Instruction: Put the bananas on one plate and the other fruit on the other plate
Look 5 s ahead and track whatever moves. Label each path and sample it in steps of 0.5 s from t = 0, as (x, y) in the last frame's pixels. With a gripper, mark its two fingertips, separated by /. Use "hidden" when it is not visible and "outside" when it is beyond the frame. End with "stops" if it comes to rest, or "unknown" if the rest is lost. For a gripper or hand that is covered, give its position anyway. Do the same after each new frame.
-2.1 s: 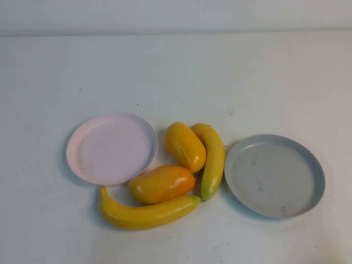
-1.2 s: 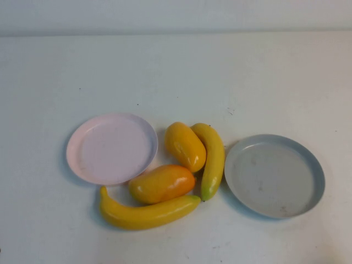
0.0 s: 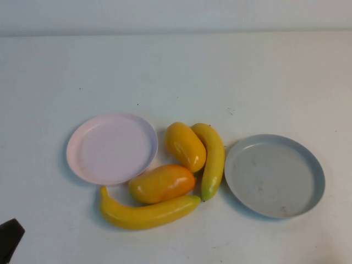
orange-tipped mango: (162, 184) (162, 184) (162, 184) (162, 184) (162, 184) (162, 184) (163, 179) (148, 153) (91, 134) (94, 144) (97, 146)
robot's left gripper: (15, 229)/(15, 229) (24, 222)/(24, 222) (102, 178)/(102, 178) (162, 163)/(165, 170) (157, 161)/(170, 188) (159, 165)/(171, 189) (161, 167)/(172, 187) (152, 123)/(169, 141) (68, 124)/(90, 133) (87, 128)/(111, 135) (116, 111)/(142, 115)

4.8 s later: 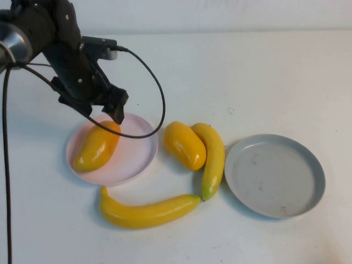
yellow mango: (185, 146) (185, 146) (185, 146) (182, 144) (179, 141) (178, 138) (177, 133) (163, 124) (142, 145) (134, 153) (133, 154)
robot's left gripper: (92, 114)/(118, 119) (154, 123)/(180, 134) (173, 130)/(203, 138) (161, 145)/(189, 149) (164, 139)/(191, 145) (165, 128)/(192, 136) (170, 126)/(194, 135) (143, 106)/(169, 115) (113, 142)/(140, 150) (116, 112)/(145, 121) (87, 120)/(87, 120)

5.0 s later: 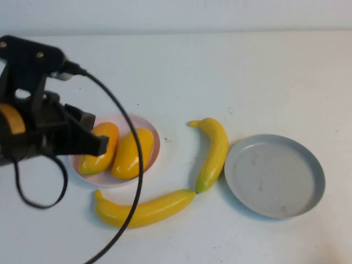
robot's left gripper: (87, 120)/(87, 120) (51, 182)/(51, 182) (18, 190)/(18, 190) outside outside stops
robot's right gripper: outside outside outside outside outside outside outside outside outside (251, 210)/(251, 209) (166, 222)/(168, 194)

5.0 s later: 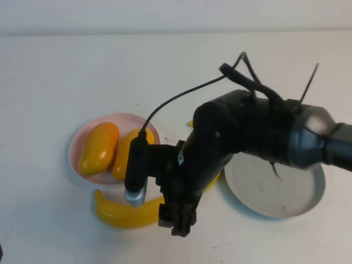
orange-tipped mango: (99, 148) (100, 147) (101, 146) (102, 144) stops
yellow mango: (133, 154) (134, 152) (135, 151) (136, 149) stops
long banana: (142, 211) (141, 206) (190, 187) (239, 168) (291, 157) (288, 175) stops
shorter banana: (214, 152) (214, 152) (214, 152) (214, 152) (214, 152) (214, 152) (214, 152) (212, 153) (211, 153) (217, 156) (236, 165)
pink plate: (114, 150) (115, 148) (116, 146) (117, 145) stops
robot's right gripper: (166, 222)/(168, 194) (160, 213)/(159, 192) (162, 217)/(161, 199) (176, 172)/(187, 155) (283, 169)/(302, 165) (280, 183)/(300, 180) (250, 145)/(275, 139) (209, 132)/(231, 125) (205, 143)/(224, 137) (208, 118)/(225, 114) (253, 157)/(271, 153)

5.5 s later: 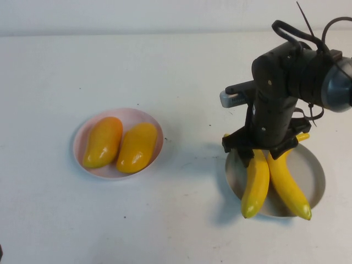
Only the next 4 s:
robot's right gripper: (249, 161)/(273, 155) (258, 175)/(265, 173) (350, 225)/(350, 225) outside outside outside outside outside outside

